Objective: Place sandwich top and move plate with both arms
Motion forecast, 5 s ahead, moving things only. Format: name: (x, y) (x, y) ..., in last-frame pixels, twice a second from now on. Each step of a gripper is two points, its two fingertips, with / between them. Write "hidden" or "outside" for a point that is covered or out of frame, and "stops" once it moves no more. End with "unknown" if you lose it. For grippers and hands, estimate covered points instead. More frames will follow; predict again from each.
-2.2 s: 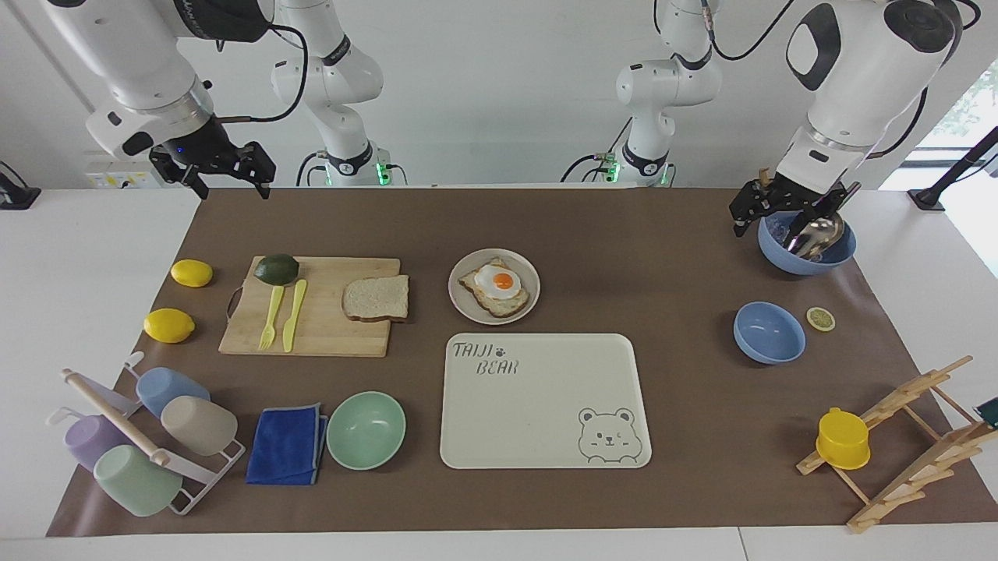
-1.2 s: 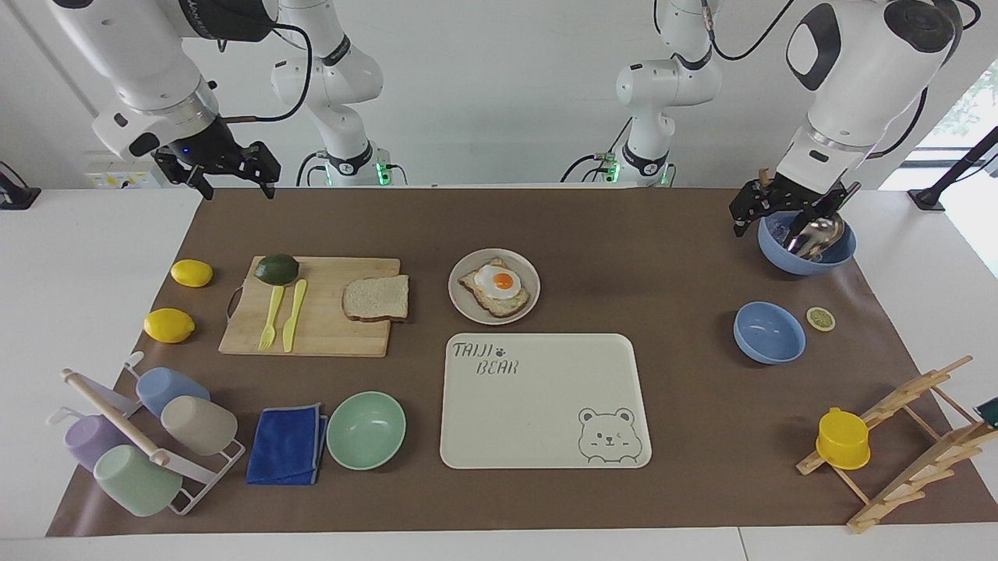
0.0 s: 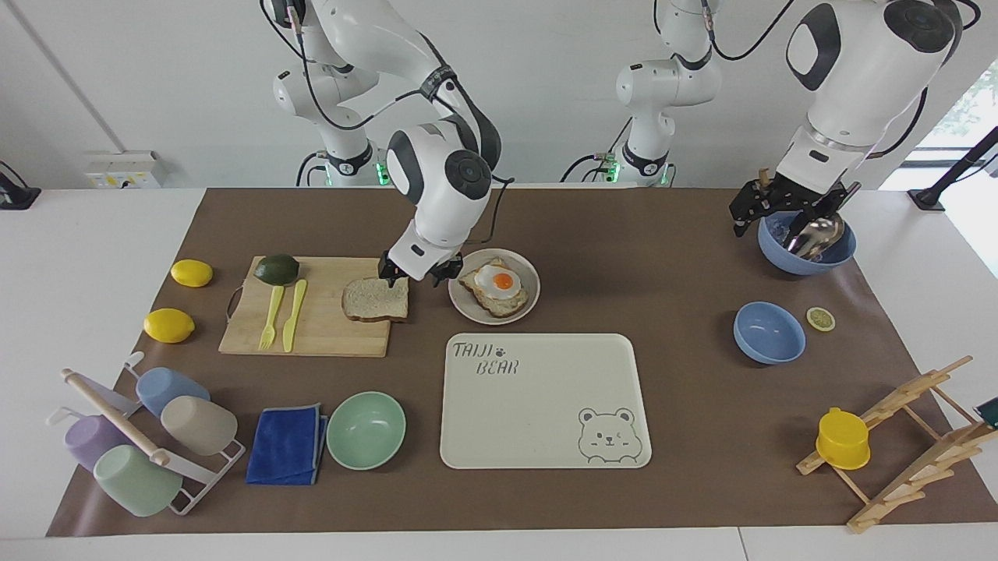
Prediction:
plain bread slice: (376, 298) (376, 298) (376, 298) (376, 298) (376, 298) (391, 293) (431, 280) (474, 269) (489, 272) stops
robot's right gripper: (391, 283)/(433, 283) (387, 292)/(421, 294) (381, 294)/(414, 296) (383, 291)/(413, 294) (383, 288)/(410, 291) (398, 285)/(405, 286) (447, 259)/(450, 259) (495, 245)/(498, 245) (506, 249)/(511, 249) (497, 250)/(528, 248) (414, 239)/(461, 238)

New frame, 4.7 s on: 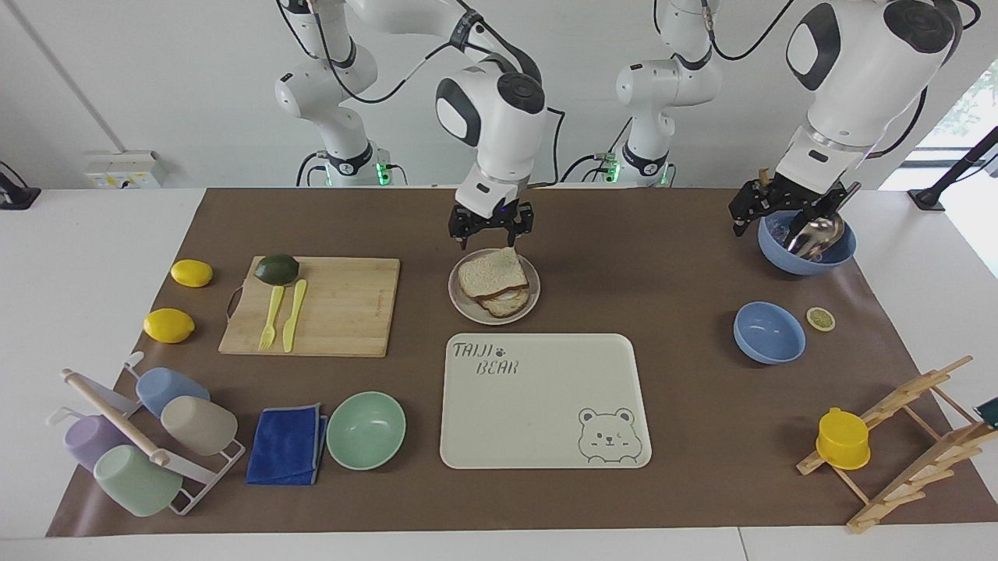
robot's left gripper: (741, 232)/(792, 230) (740, 231)/(792, 230) (734, 233)/(786, 232) (661, 248)/(710, 249) (584, 275)/(627, 277) (545, 274)/(583, 276) (528, 268)/(562, 268) (525, 276)/(553, 275) (530, 278)/(546, 277) (536, 278)/(537, 278) (548, 280)/(550, 280)
robot's right gripper: (474, 248)/(515, 246) (387, 227)/(437, 227) (296, 196)/(350, 199) (253, 199)/(308, 200) (251, 204)/(306, 205) (247, 203)/(302, 204) (236, 207)/(292, 208) stops

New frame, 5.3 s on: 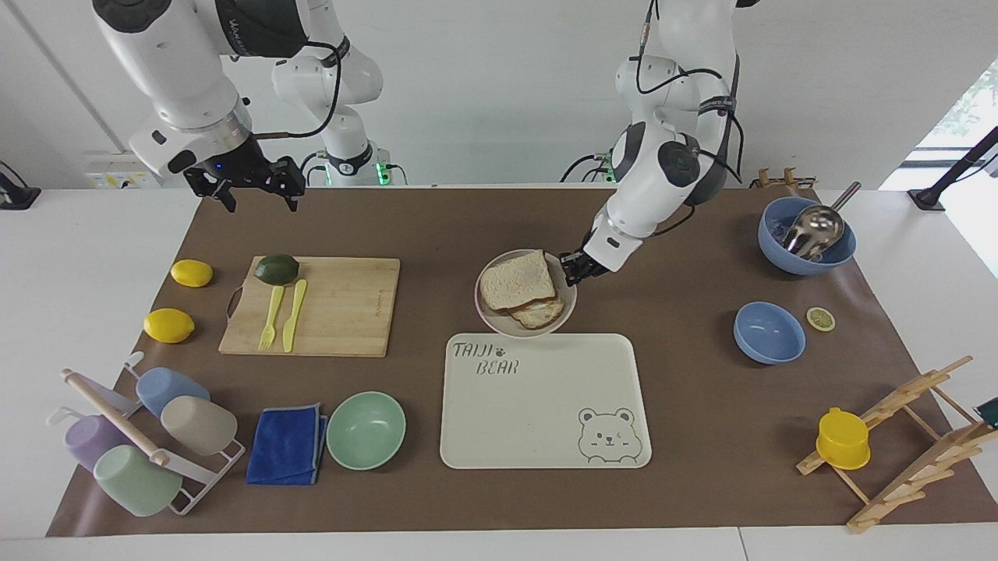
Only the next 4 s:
plain bread slice: (518, 282) (540, 305) (545, 364) (546, 375) stops
round plate with egg toast: (526, 293) (547, 316) (553, 376) (554, 387) stops
robot's left gripper: (569, 282)/(571, 282) (599, 320)/(600, 320) (602, 370)/(603, 370) (602, 377)/(603, 377) (599, 378)/(620, 378) (667, 360)/(704, 356) (731, 303)/(775, 300) (741, 217)/(789, 214) (732, 221)/(779, 218)

